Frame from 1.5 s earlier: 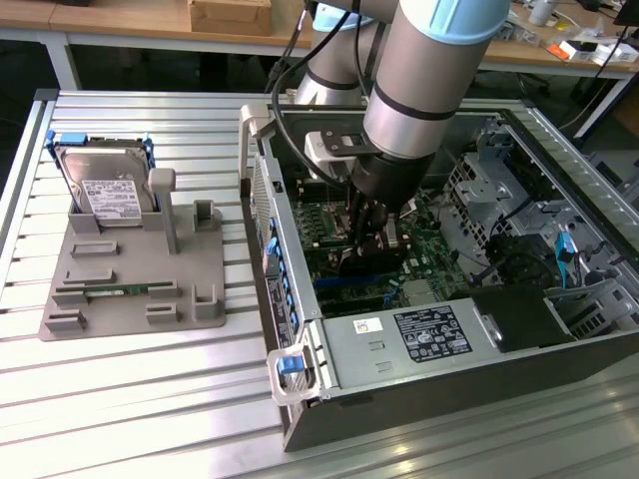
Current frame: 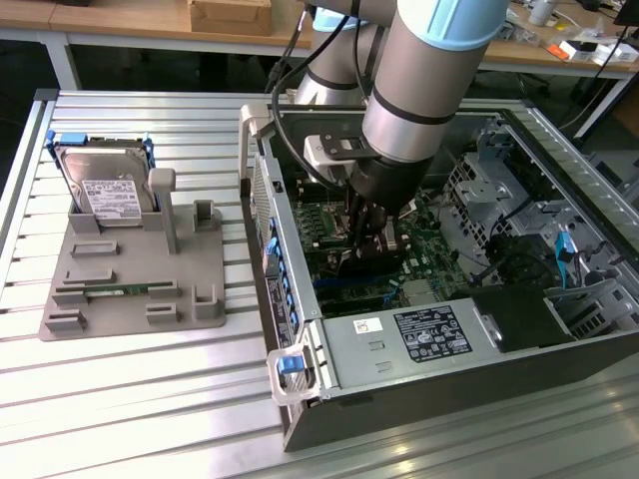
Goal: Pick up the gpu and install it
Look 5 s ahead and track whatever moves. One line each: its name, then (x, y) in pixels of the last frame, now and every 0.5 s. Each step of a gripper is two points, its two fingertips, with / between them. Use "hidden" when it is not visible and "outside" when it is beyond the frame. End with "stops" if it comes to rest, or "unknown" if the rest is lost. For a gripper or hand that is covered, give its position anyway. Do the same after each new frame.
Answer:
gripper: (352, 252)/(356, 262) (352, 252)/(356, 262) (353, 253)/(356, 263) (352, 254)/(355, 263) (352, 254)/(355, 264) (351, 251)/(356, 266) (351, 247)/(358, 265) (355, 237)/(360, 250) (367, 240)/(367, 240) (375, 234)/(375, 235) (367, 236)/(367, 237)

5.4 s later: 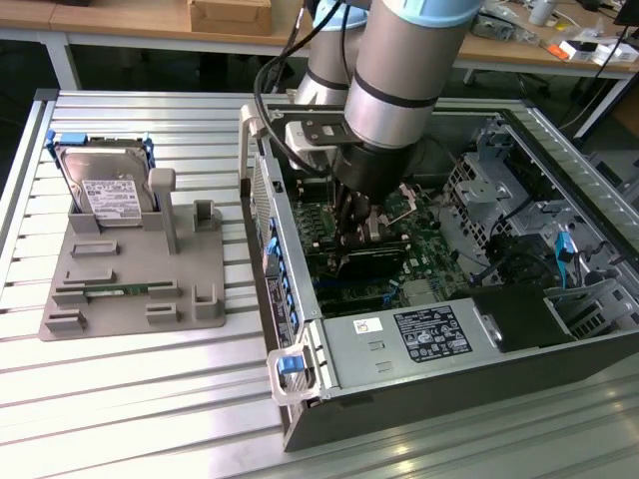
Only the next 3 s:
gripper: (341, 248)/(341, 249) (339, 254)/(339, 254) (339, 254)/(339, 255) (343, 242)/(343, 242) (350, 233)/(350, 234) (360, 227)/(360, 227) (375, 224)/(375, 224)

